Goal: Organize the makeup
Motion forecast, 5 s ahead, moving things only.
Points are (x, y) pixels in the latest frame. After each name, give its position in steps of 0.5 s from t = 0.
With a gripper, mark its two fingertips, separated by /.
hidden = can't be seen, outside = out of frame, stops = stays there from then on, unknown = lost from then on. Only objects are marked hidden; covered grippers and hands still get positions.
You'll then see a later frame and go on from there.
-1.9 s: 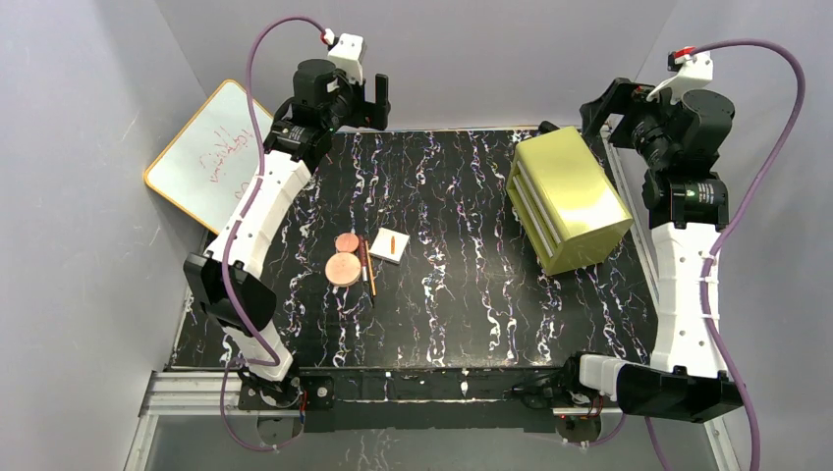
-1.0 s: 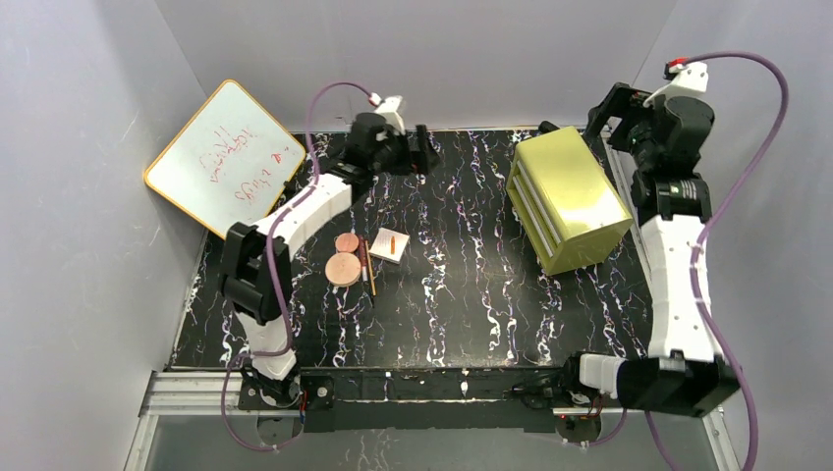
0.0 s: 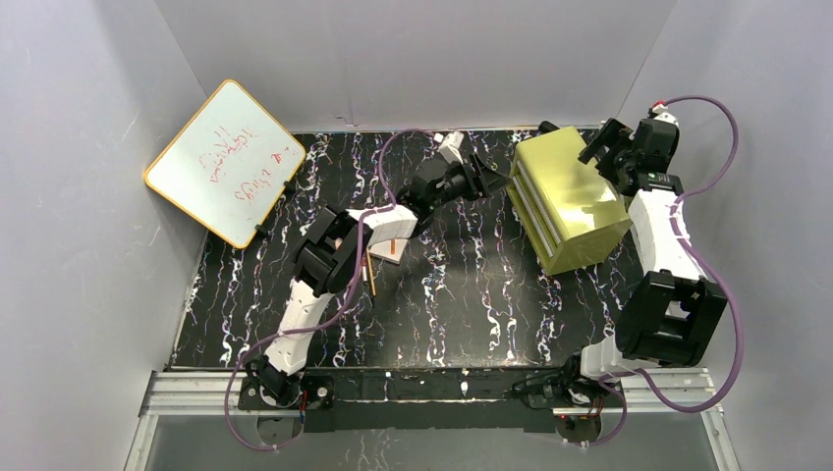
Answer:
robot's left gripper: (502, 183)/(512, 181) (515, 197)/(522, 195) (532, 194)/(534, 193) (532, 196)/(534, 195) (530, 195)/(531, 194) (534, 185)/(534, 184) (530, 192)/(531, 191) (530, 195)/(531, 194) (532, 192)/(533, 191) stops

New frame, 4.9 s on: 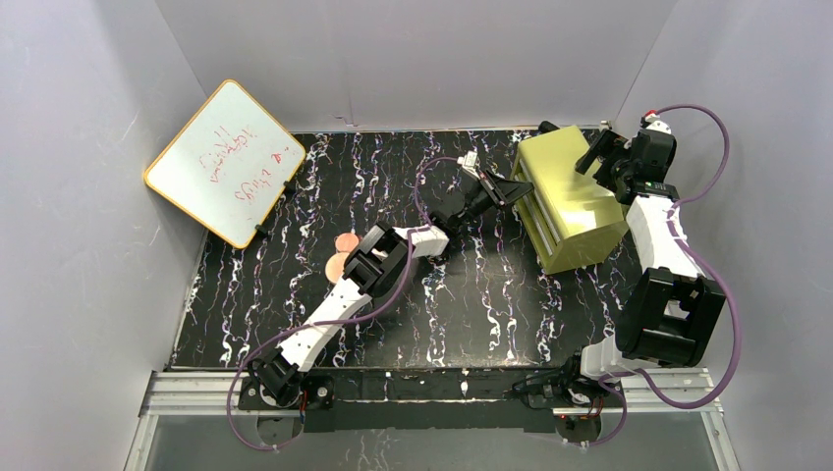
robot's left gripper: (536, 186)/(536, 186) (519, 191)/(519, 191) (526, 183)/(527, 181) (532, 180)/(533, 179) (530, 186)/(531, 185) (532, 178)/(532, 177) (533, 187)/(533, 186) (536, 185)/(537, 183) (538, 182)/(538, 181) (538, 182)/(538, 181) (526, 186)/(526, 186)

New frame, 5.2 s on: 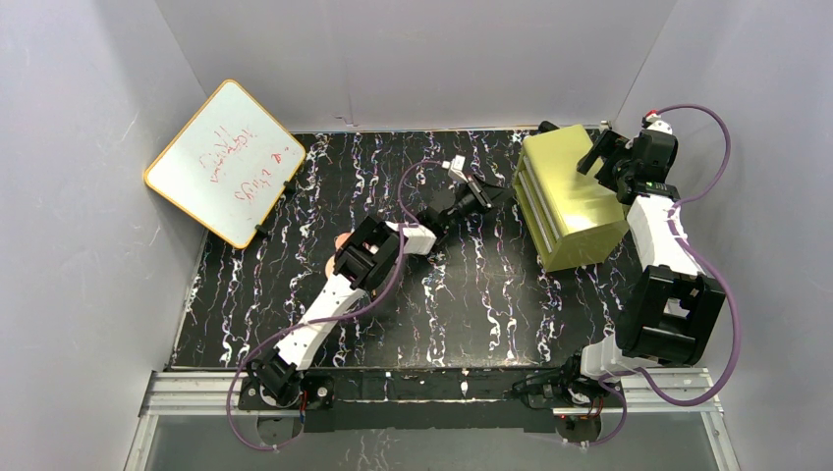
olive green drawer box: (571, 198) (571, 198) (566, 197) (534, 194) (516, 193) stops
robot's left gripper: (516, 189)/(516, 189) (513, 184)/(514, 182) (505, 184)/(510, 181) (490, 197)/(497, 191) (469, 185)/(472, 182) (466, 166)/(466, 165) (467, 180)/(468, 177) (475, 178)/(476, 176) (479, 175)/(479, 172) (481, 172)/(481, 169) (486, 166)/(485, 165)
robot's right gripper: (581, 160)/(613, 178) (581, 157)/(609, 176) (575, 149)/(601, 166) (531, 148)/(557, 161) (516, 149)/(541, 160) stops

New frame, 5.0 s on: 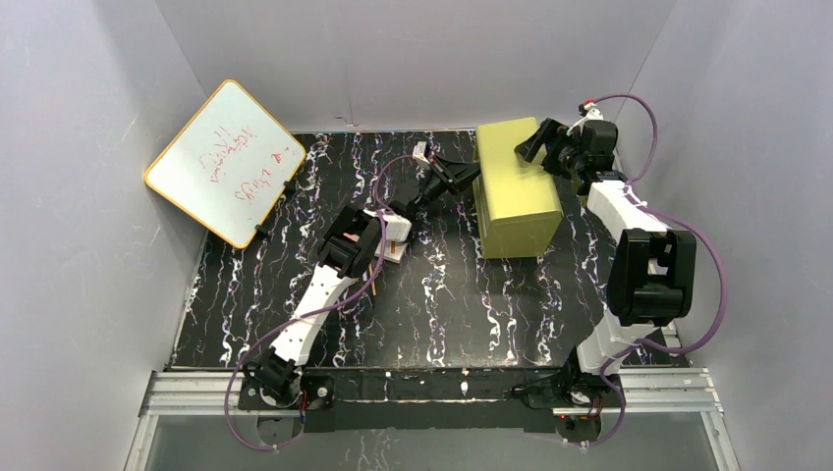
olive green drawer box: (517, 189) (514, 190) (501, 194) (492, 194) (491, 194) (491, 194) (491, 194) (491, 194) (491, 194) (487, 194) (483, 194)
robot's left gripper: (486, 166)/(485, 165) (477, 170)/(477, 169) (462, 176)/(462, 175) (438, 177)/(438, 176) (405, 178)/(405, 178) (411, 170)/(410, 164) (434, 148)/(454, 162) (424, 160)/(452, 174) (419, 164)/(449, 177) (407, 169)/(438, 180) (394, 172)/(425, 182)
robot's right gripper: (517, 149)/(544, 161) (513, 150)/(539, 162) (502, 154)/(527, 165) (498, 157)/(522, 167) (497, 158)/(520, 167) (496, 158)/(520, 167) (496, 159)/(519, 168) (497, 161)/(521, 169) stops

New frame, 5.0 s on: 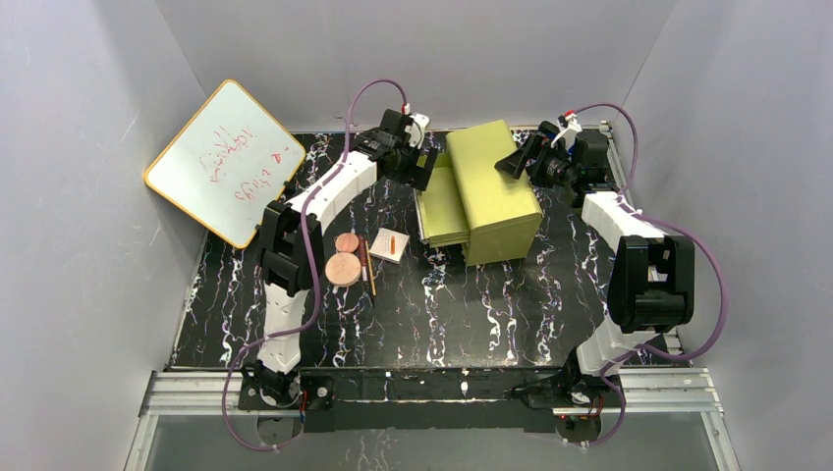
white square makeup palette: (389, 245) (389, 245) (389, 245) (389, 245) (389, 245) (389, 245) (389, 245) (389, 246) (384, 246) (380, 230) (387, 188)
robot's left gripper: (393, 173)/(425, 182) (388, 173)/(420, 180) (322, 150)/(358, 150) (356, 245)/(386, 250) (381, 232)/(411, 245) (378, 232)/(408, 245) (384, 237)/(412, 246) (379, 240)/(408, 249) (373, 245)/(403, 254) (374, 245)/(396, 252) (363, 177)/(388, 185)

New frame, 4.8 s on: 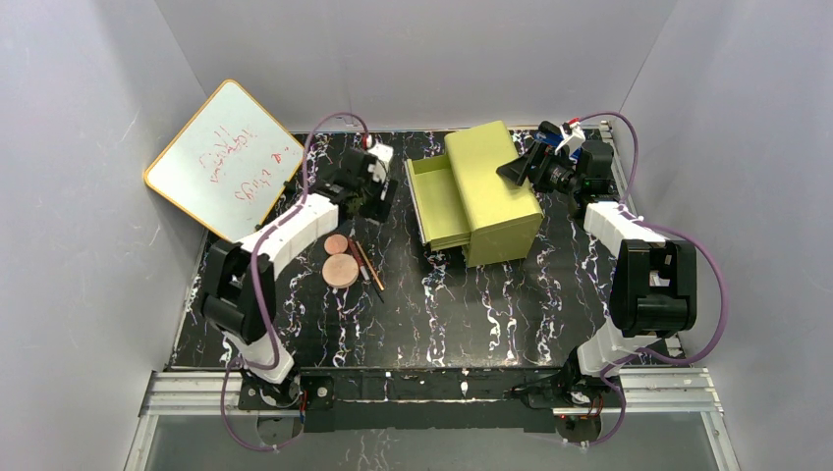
white square makeup palette: (376, 200) (407, 164) (431, 180) (440, 195) stops
small round pink compact: (336, 245) (336, 245) (336, 245) (336, 245) (336, 245) (336, 245) (336, 245) (336, 245) (336, 245) (335, 240) (328, 215)
robot's left gripper: (361, 204)/(386, 211) (390, 167)/(414, 178) (419, 170)/(433, 191) (433, 186)/(441, 208) (434, 188)/(442, 210) (427, 145)/(439, 175) (366, 180)/(386, 202) (335, 223)/(362, 229) (329, 231)/(335, 231) (337, 240)/(337, 240) (331, 187)/(331, 187)

